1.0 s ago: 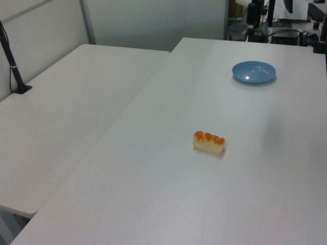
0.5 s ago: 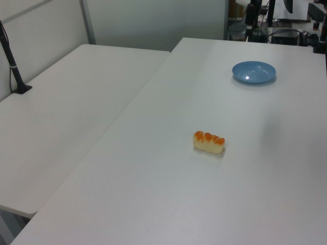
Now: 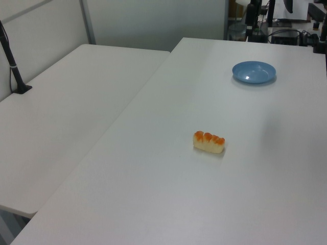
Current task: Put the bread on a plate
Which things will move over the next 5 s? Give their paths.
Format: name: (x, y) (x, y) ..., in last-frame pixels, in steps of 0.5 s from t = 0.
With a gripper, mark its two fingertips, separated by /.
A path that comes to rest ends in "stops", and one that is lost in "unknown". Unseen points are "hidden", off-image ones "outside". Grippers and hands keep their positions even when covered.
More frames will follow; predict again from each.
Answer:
bread roll: (209, 142) (209, 142) (209, 142) (209, 142) (209, 142) (209, 142) (209, 142) (209, 142) (209, 142) (209, 141) (211, 126)
gripper: (253, 28)/(248, 37) (252, 35)/(249, 44) (246, 50)/(243, 58) (241, 59)/(234, 68) (235, 83)/(225, 92) (227, 110)/(216, 122) (219, 124)/(206, 138) (215, 134)/(203, 149) (214, 138)/(204, 152) (215, 137)/(206, 151) (212, 132)/(208, 139)

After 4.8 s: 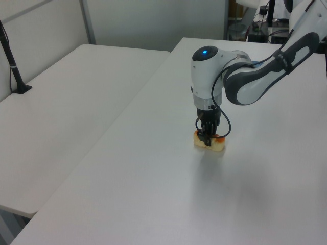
bread roll: (209, 140) (214, 103) (226, 76) (247, 63) (258, 62) (256, 66) (255, 70) stops
gripper: (212, 141)/(208, 148) (214, 104)/(211, 111) (227, 73)/(225, 78) (249, 61)/(247, 66) (260, 61)/(258, 65) (258, 66)/(255, 71) (258, 65)/(254, 73) (258, 60)/(252, 71) (257, 39)/(246, 47) (251, 20)/(236, 27) (248, 21)/(235, 29)

